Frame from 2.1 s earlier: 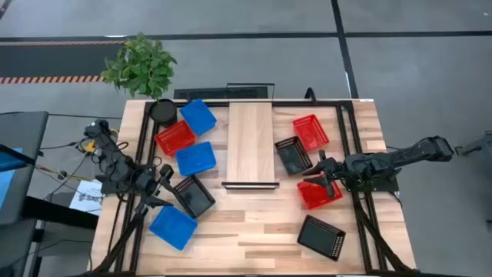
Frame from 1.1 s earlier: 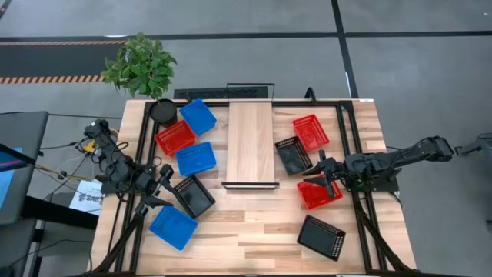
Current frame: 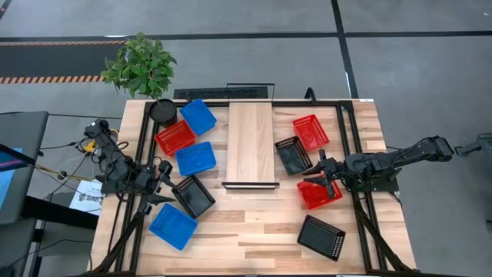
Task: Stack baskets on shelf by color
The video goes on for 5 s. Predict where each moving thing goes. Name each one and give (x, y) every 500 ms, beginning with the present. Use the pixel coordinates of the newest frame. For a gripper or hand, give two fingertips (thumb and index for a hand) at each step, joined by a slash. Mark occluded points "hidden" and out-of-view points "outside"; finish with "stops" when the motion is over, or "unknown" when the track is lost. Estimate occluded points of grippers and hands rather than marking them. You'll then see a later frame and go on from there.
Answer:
red plastic basket: (311, 132) (311, 132) (311, 132) (311, 132) (311, 132) (311, 132) (311, 132) (306, 127) (298, 117) (291, 108) (280, 112)
robot's left gripper: (180, 190)/(176, 199) (177, 184)/(172, 193) (178, 170)/(175, 178) (173, 150)/(172, 155) (170, 141)/(170, 144) (171, 144)/(170, 148) (173, 147)/(173, 151) stops
robot's right gripper: (303, 180)/(302, 174) (306, 173)/(304, 167) (316, 163)/(314, 157) (313, 133)/(315, 129) (322, 128)/(327, 128) (320, 129)/(328, 128) (319, 132)/(330, 130) (322, 138)/(329, 136) (326, 132)/(327, 132) (307, 111)/(308, 111) (275, 116)/(275, 116)

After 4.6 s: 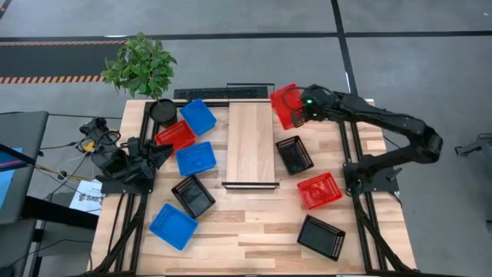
red plastic basket: (289, 106) (278, 113) (266, 121) (254, 128) (254, 129) (253, 131) (253, 129) (254, 122) (251, 115) stops
robot's right gripper: (301, 111)/(301, 111) (271, 116)/(271, 116) (264, 122)/(264, 120) (261, 115)/(264, 105) (253, 137)/(255, 126) (252, 143)/(254, 133) (255, 141)/(256, 134) (258, 132)/(258, 131) (253, 126)/(253, 125) (253, 122)/(253, 120) (250, 124)/(250, 116)

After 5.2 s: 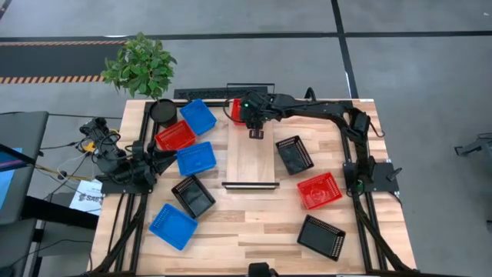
blue plastic basket: (195, 158) (195, 158) (195, 158) (195, 158) (195, 158) (195, 158) (198, 156) (200, 155) (199, 153) (201, 148) (222, 141)
robot's right gripper: (249, 123)/(249, 114) (235, 122)/(236, 111) (215, 149)/(214, 139) (196, 143)/(196, 133) (201, 145)/(201, 136) (205, 148)/(206, 140) (207, 144)/(209, 136) (210, 145)/(211, 137) (213, 145)/(214, 141) (214, 144)/(214, 144) (227, 130)/(228, 130)

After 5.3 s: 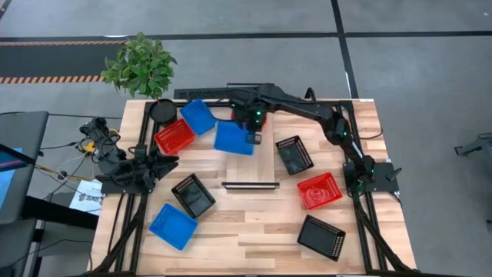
blue plastic basket: (234, 138) (249, 143) stops
black plastic basket: (294, 155) (294, 155) (294, 155) (294, 155) (294, 155) (294, 155) (294, 155) (294, 155) (294, 155) (295, 152) (291, 139)
robot's right gripper: (252, 130)/(253, 129) (265, 135)/(265, 133) (266, 131)/(266, 129) (264, 133)/(265, 126) (256, 148)/(256, 143) (216, 155)/(216, 147) (228, 148)/(230, 136) (289, 139)/(297, 130) (304, 149)/(313, 143) (303, 153)/(310, 148) (306, 149)/(307, 149)

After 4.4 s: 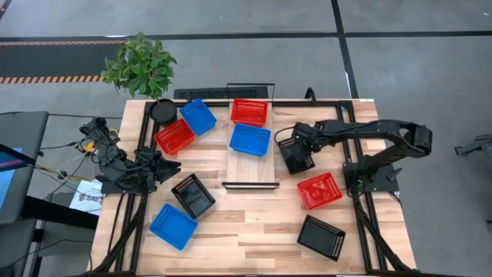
black plastic basket: (296, 155) (292, 142) (288, 129) (252, 137) (245, 159) (251, 166) (253, 167) (257, 166) (257, 167) (254, 166) (252, 166)
robot's right gripper: (303, 152)/(311, 146) (306, 152)/(307, 151) (293, 123)/(293, 122) (247, 129)/(247, 129) (243, 149)/(243, 149) (249, 156)/(250, 156) (252, 159)/(252, 159) (257, 153)/(257, 153) (256, 157)/(256, 157) (253, 157)/(253, 155) (252, 158)/(252, 153)

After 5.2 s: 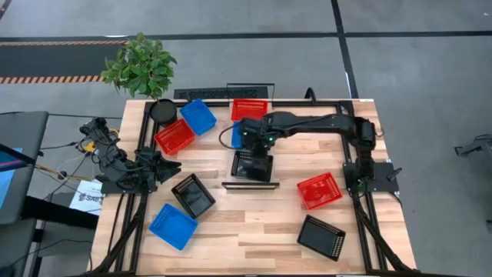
red plastic basket: (319, 191) (319, 191) (319, 191) (319, 191) (313, 168) (303, 127) (290, 103) (274, 90) (262, 88) (254, 98) (253, 98)
human hand: outside outside outside outside outside outside outside outside (309, 275)/(314, 270) (299, 272)/(306, 267) (307, 274)/(314, 269)
robot's left gripper: (181, 165)/(180, 169) (181, 165)/(180, 170) (180, 163)/(180, 168) (180, 163)/(180, 168) (180, 163)/(180, 168) (180, 163)/(180, 168) (180, 161)/(180, 166) (174, 152)/(174, 157) (166, 139)/(166, 145) stops
robot's right gripper: (254, 156)/(255, 149) (287, 164)/(288, 157) (313, 180)/(314, 170) (314, 181)/(315, 173) (315, 163)/(315, 163) (312, 119)/(312, 119) (295, 93)/(296, 92) (282, 82)/(283, 81) (273, 78)/(273, 77) (262, 92)/(262, 92) (257, 88)/(258, 87)

